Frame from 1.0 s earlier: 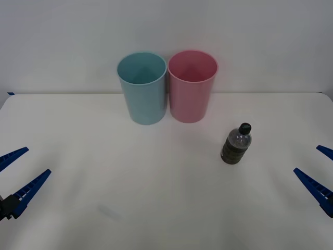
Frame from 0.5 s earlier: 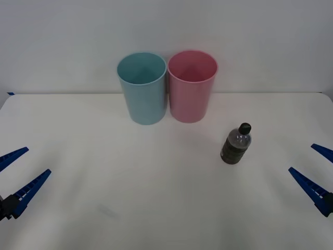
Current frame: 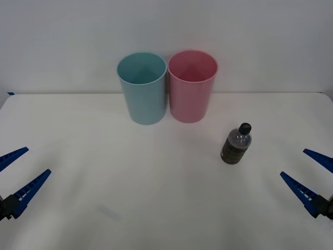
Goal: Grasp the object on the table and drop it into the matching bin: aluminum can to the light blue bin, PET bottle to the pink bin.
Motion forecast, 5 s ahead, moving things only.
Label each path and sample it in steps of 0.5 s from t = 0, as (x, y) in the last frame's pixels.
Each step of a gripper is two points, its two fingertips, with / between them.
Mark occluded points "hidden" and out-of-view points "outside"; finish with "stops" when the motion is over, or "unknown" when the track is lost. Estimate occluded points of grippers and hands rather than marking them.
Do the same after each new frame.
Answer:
PET bottle with black cap: (236, 145) (236, 145) (236, 145) (236, 145) (236, 145) (236, 145) (233, 146) (234, 142) (235, 137) (237, 124) (239, 98)
robot's right gripper: (286, 174)/(306, 153) (271, 175)/(294, 154) (256, 174)/(278, 156) (245, 167)/(267, 149) (232, 160)/(252, 143) (220, 154)/(241, 138) (219, 150)/(236, 138) (225, 145)/(230, 142) (226, 139)/(230, 136) (227, 127)/(232, 124) (229, 105)/(233, 102)

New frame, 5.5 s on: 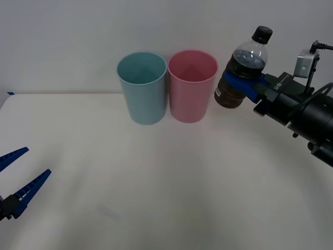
PET bottle with black cap: (241, 70) (226, 45) (211, 35) (204, 36) (199, 40) (191, 73) (186, 95) stops
robot's right gripper: (229, 73)/(233, 70) (215, 48)/(219, 46) (200, 36)/(205, 33) (192, 31)/(196, 29) (188, 33)/(200, 28) (187, 41)/(208, 31) (200, 58)/(221, 44) (220, 86)/(241, 69) (240, 119)/(260, 98) (257, 145)/(280, 122) (272, 170)/(295, 147)

